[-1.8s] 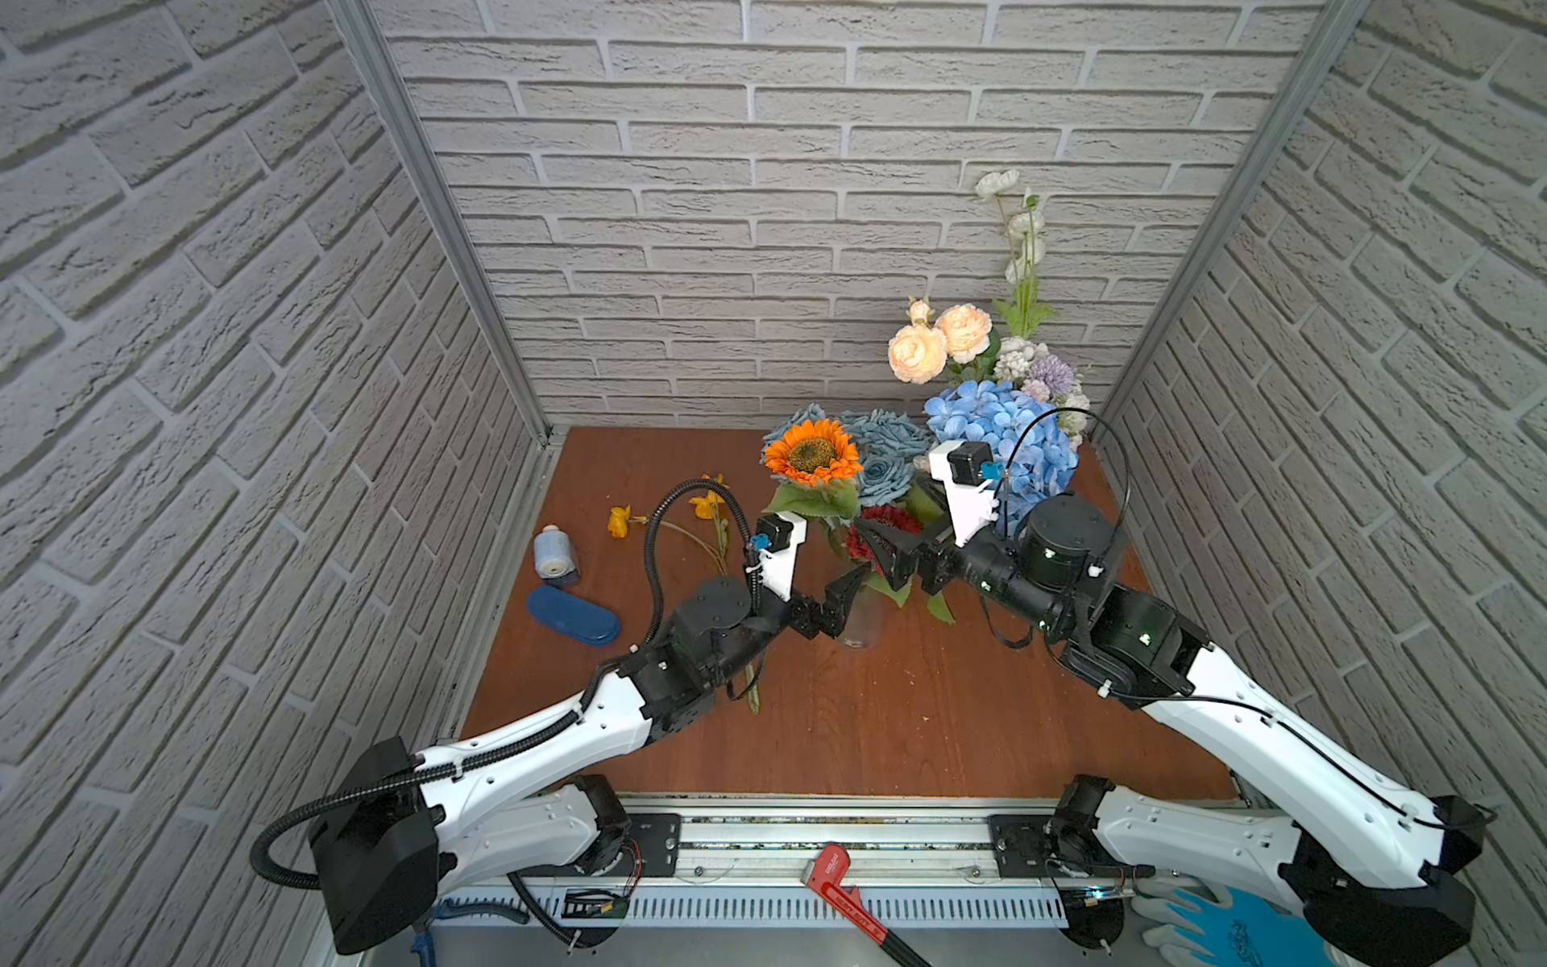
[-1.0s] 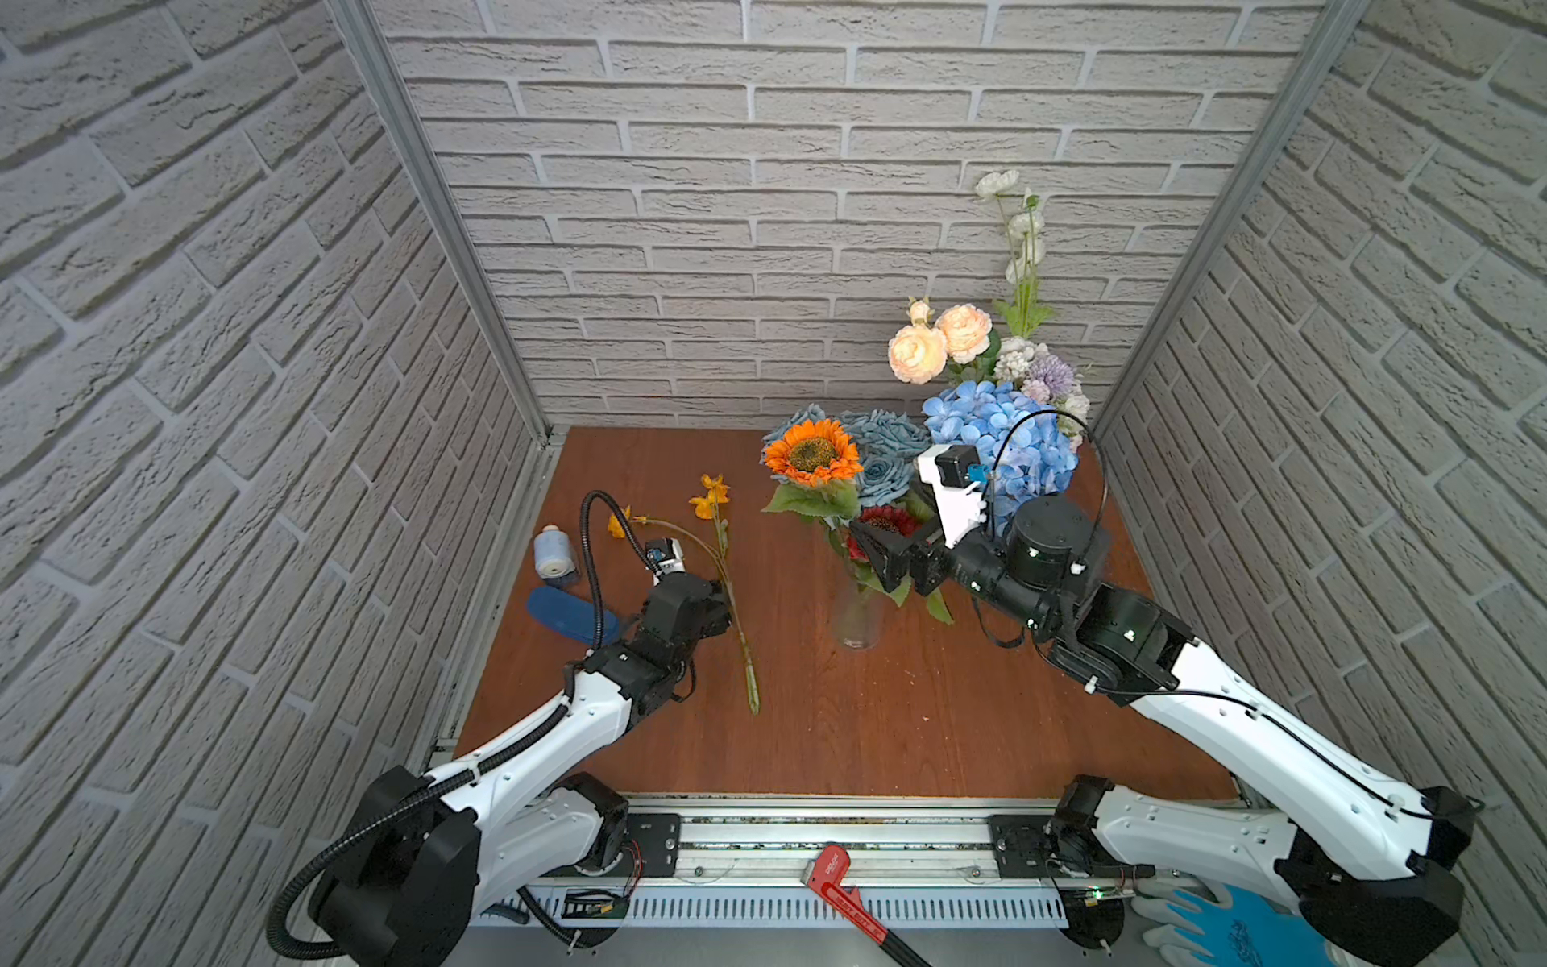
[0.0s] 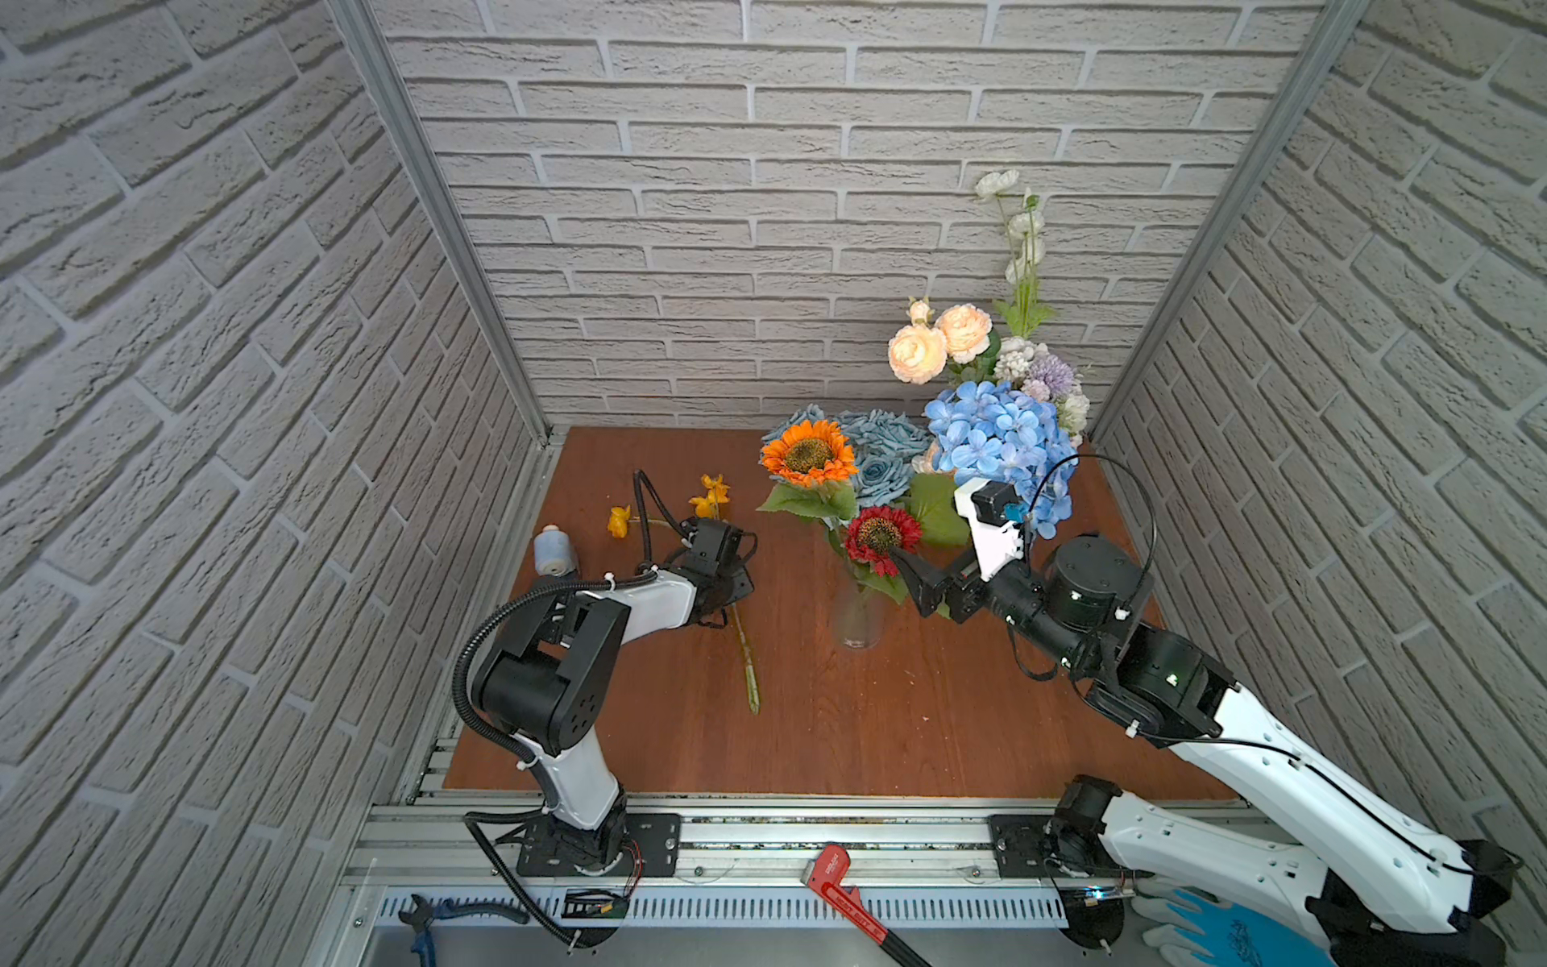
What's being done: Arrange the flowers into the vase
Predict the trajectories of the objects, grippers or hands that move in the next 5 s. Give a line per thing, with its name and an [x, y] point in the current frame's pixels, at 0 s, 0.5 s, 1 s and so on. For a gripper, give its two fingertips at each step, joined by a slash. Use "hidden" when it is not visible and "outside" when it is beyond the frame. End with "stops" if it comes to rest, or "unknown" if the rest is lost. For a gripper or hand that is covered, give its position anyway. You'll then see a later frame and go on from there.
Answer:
yellow poppy stem: [701, 561] [706, 556] [684, 513] [670, 457] [689, 422] [754, 421] [783, 415] [813, 410] [828, 416] [785, 467] [751, 506]
robot's left gripper: [724, 589]/[741, 578] [736, 579]/[738, 578] [712, 535]/[713, 534] [674, 471]/[675, 470] [769, 494]/[771, 495] [841, 504]/[843, 506] [863, 506]/[865, 508] [884, 520]/[885, 521] [851, 488]/[892, 533] [736, 493]/[781, 522] [656, 531]/[700, 520]
robot's right gripper: [892, 545]/[951, 504] [893, 543]/[953, 502] [894, 541]/[955, 501] [909, 522]/[975, 490] [949, 511]/[1018, 488] [932, 545]/[980, 513] [859, 583]/[878, 545] [858, 564]/[867, 545] [872, 537]/[873, 535] [859, 562]/[860, 559] [821, 579]/[822, 576]

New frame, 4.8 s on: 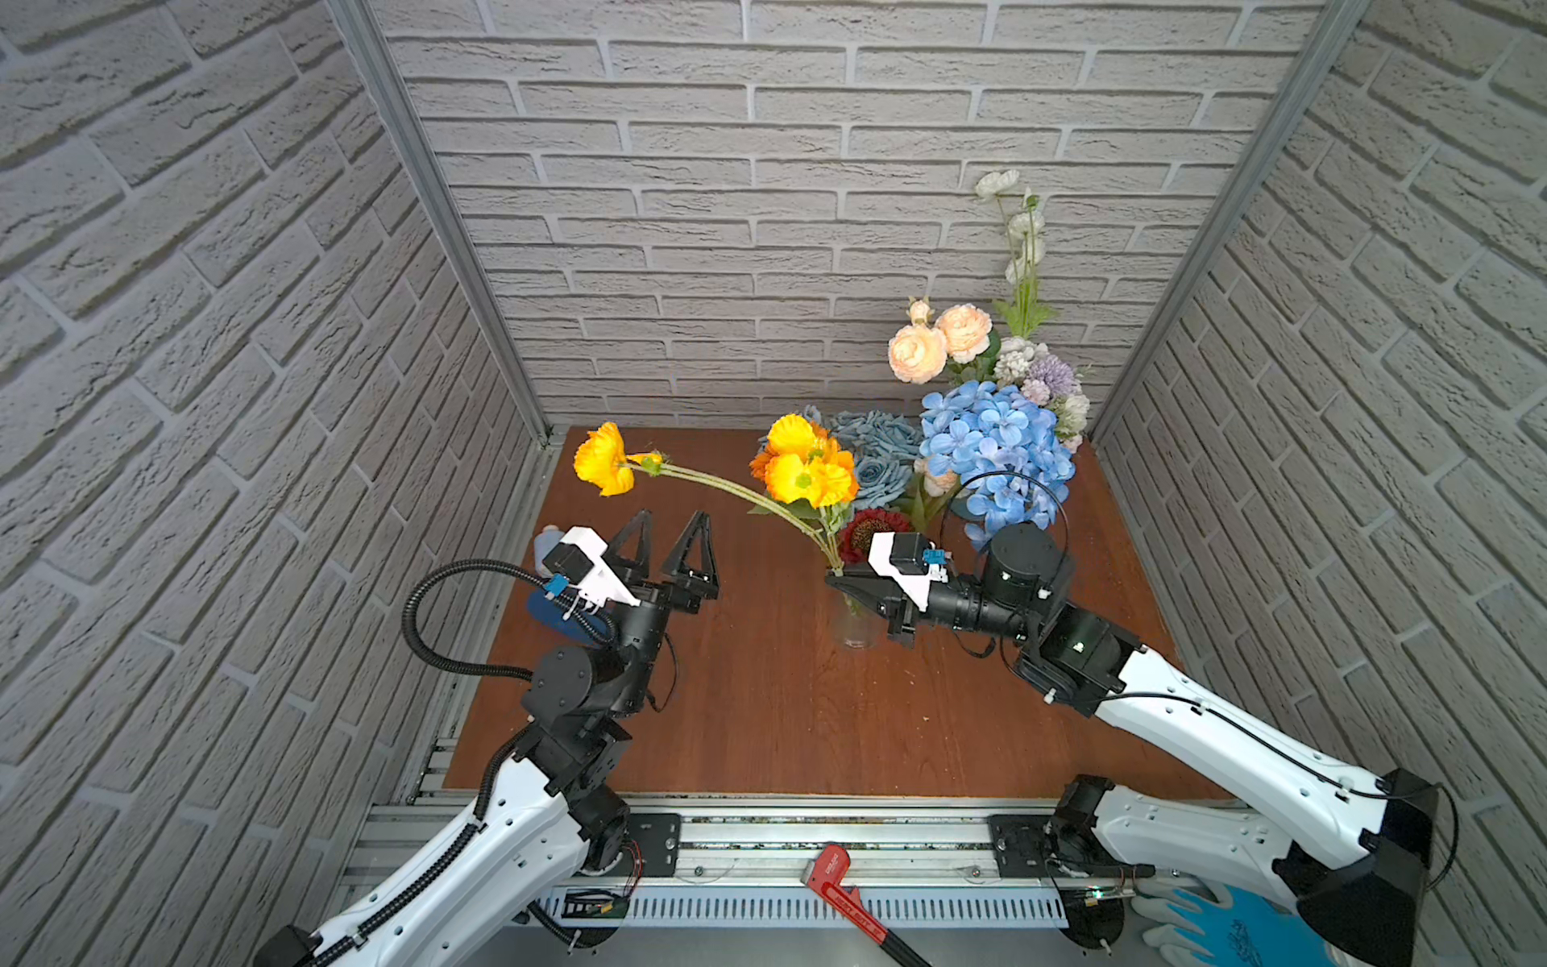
yellow poppy stem: [757, 500] [739, 518] [734, 519] [747, 506] [779, 480] [815, 429] [832, 425] [844, 442] stops
robot's left gripper: [658, 511]/[706, 513] [674, 551]/[714, 533] [696, 554]/[732, 535] [700, 551]/[735, 532] [710, 535]/[743, 517] [724, 523]/[757, 506] [730, 521]/[762, 504] [748, 505]/[780, 491] stops
robot's right gripper: [825, 579]/[826, 575] [821, 564]/[822, 561] [824, 553]/[826, 549] [832, 554]/[833, 550] [841, 551]/[843, 548] [848, 521]/[850, 519] [855, 519]/[858, 517] [855, 543]/[872, 527] [861, 514]/[876, 501] [863, 511]/[876, 500] [863, 497]/[864, 495]

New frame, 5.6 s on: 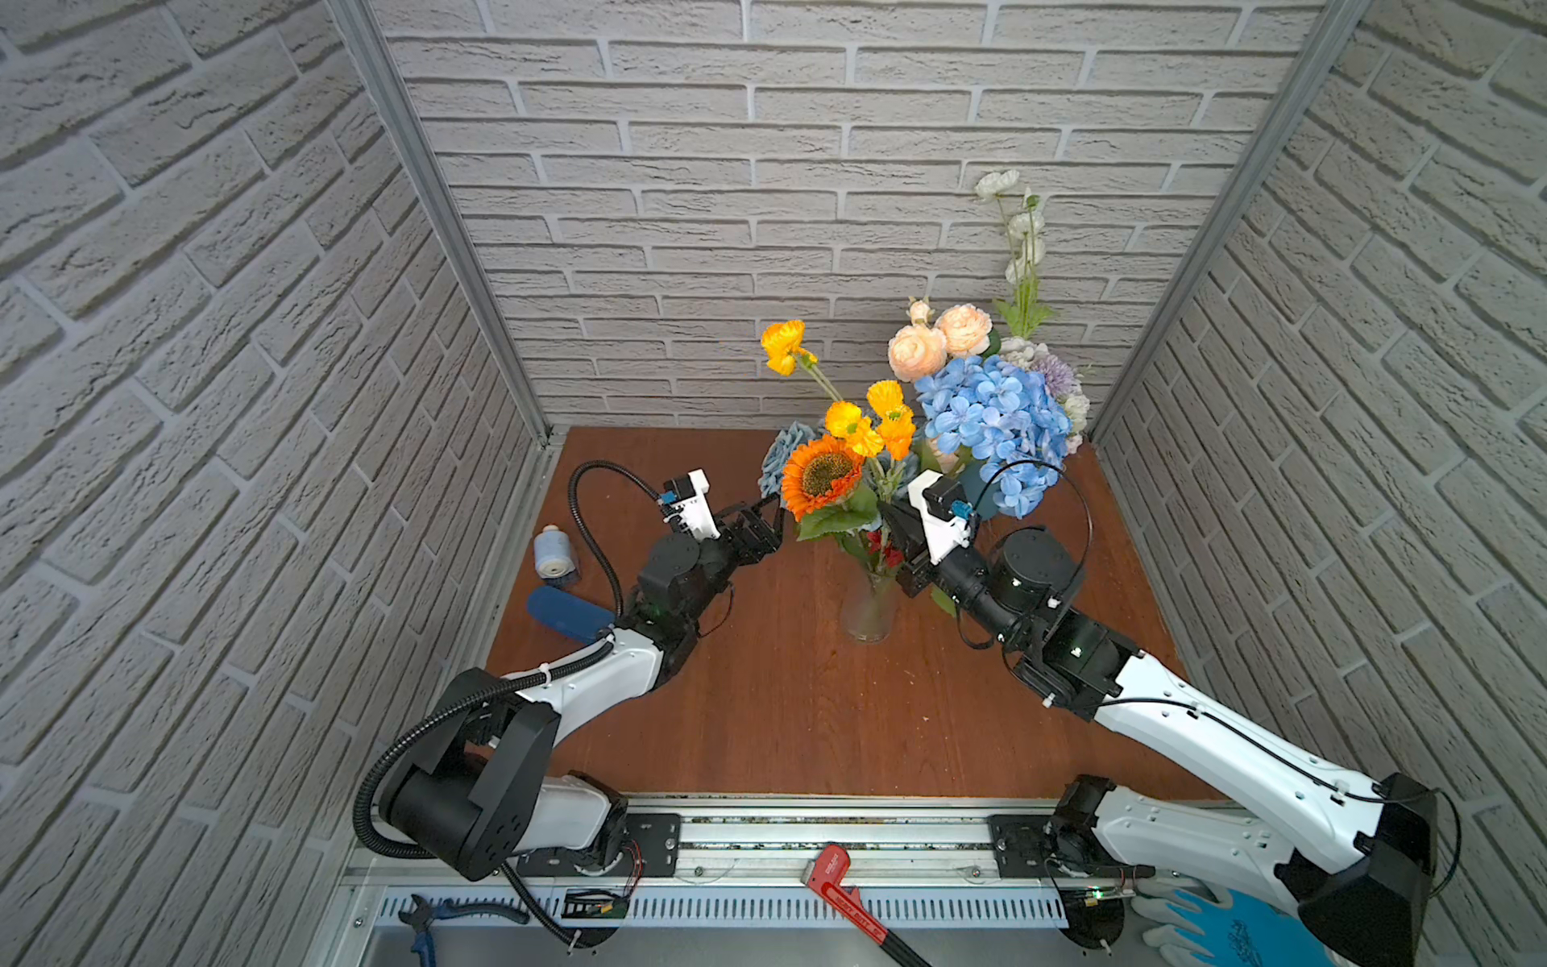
yellow poppy stem: [853, 442] [850, 461] [853, 471] [862, 480] [869, 487] [874, 492] [881, 496] [888, 500] [901, 493] [850, 460] [833, 415]
clear glass vase with flowers: [870, 595] [877, 597] [880, 599] [882, 600] [882, 600] [883, 599] [890, 595] [896, 591] [895, 580] [867, 542] [851, 505]
robot's left gripper: [751, 507]/[784, 494] [753, 509]/[785, 496] [753, 510]/[785, 496] [755, 510]/[787, 496] [750, 504]/[782, 492] [748, 506]/[780, 493] [747, 512]/[780, 498] [745, 515]/[779, 501] [747, 519]/[781, 504] [743, 517]/[778, 502] [703, 538]/[740, 519]
robot's right gripper: [881, 502]/[883, 501] [877, 519]/[879, 518] [879, 536]/[880, 535] [889, 549]/[890, 548] [887, 561]/[899, 554] [890, 609]/[929, 583] [878, 604]/[931, 581] [869, 570]/[920, 553] [878, 567]/[914, 555] [851, 542]/[887, 525] [831, 481]/[865, 469]

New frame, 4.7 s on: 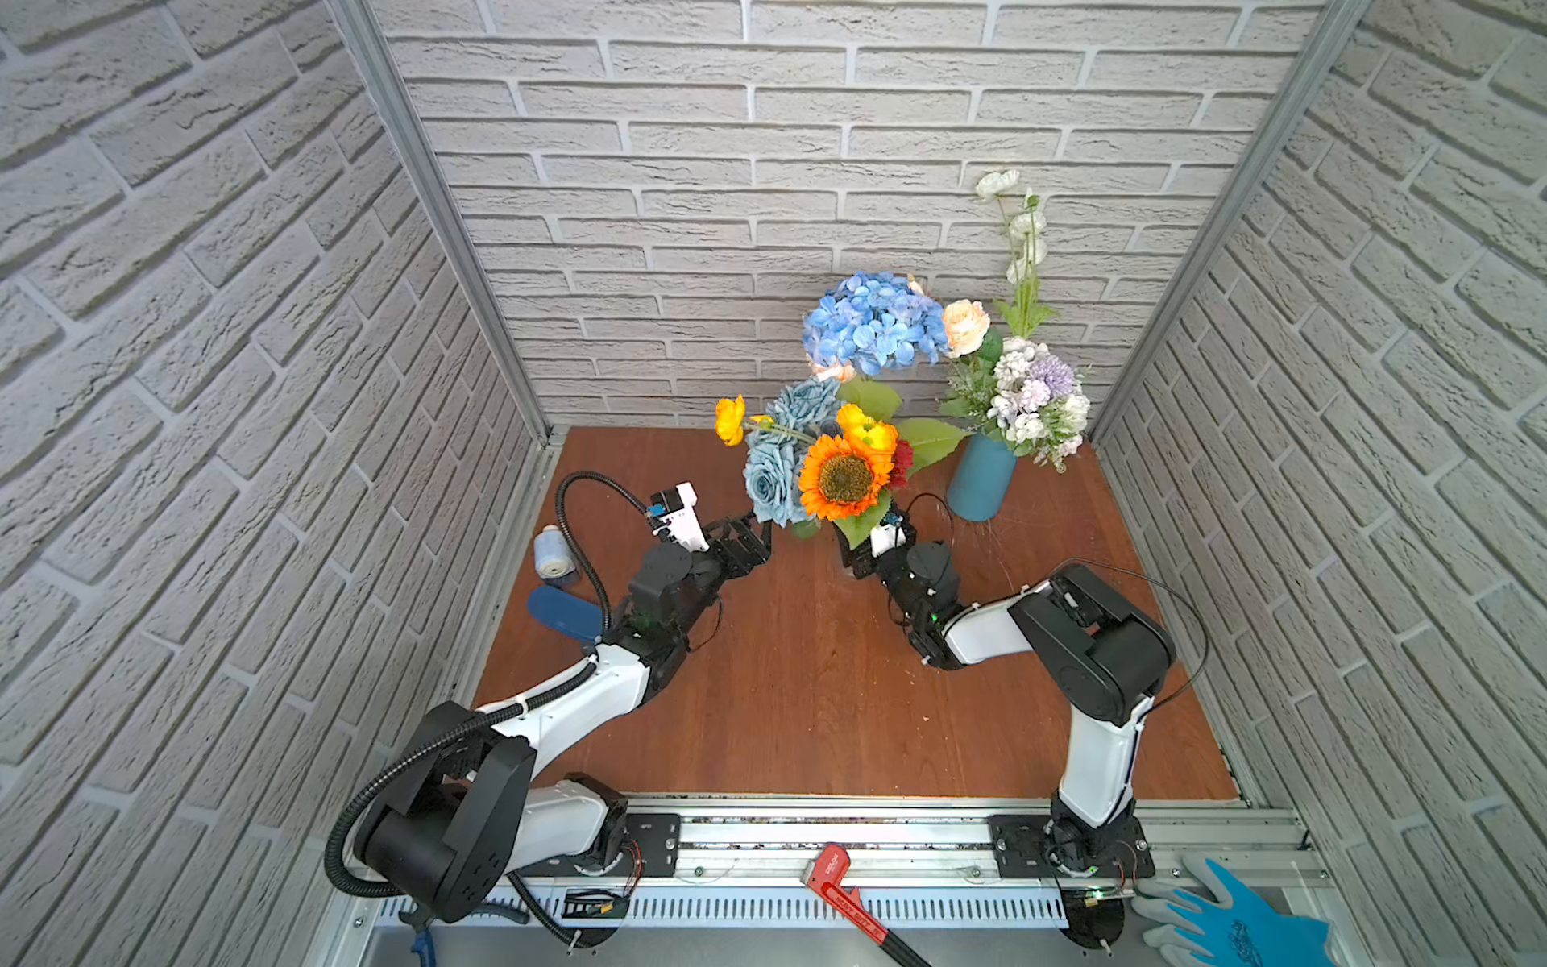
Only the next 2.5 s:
yellow poppy stem: [829, 447] [836, 394] stops
clear glass vase with flowers: [856, 527] [848, 491] stops
robot's left gripper: [733, 522]/[768, 506] [686, 546]/[725, 526] [661, 562]/[701, 538] [642, 562]/[687, 538] [582, 563]/[640, 541] [589, 580]/[647, 572]
robot's right gripper: [837, 515]/[872, 500] [834, 470]/[867, 459] [832, 475]/[875, 460] [845, 518]/[893, 499] [934, 534]/[993, 526] [989, 578]/[1037, 577]

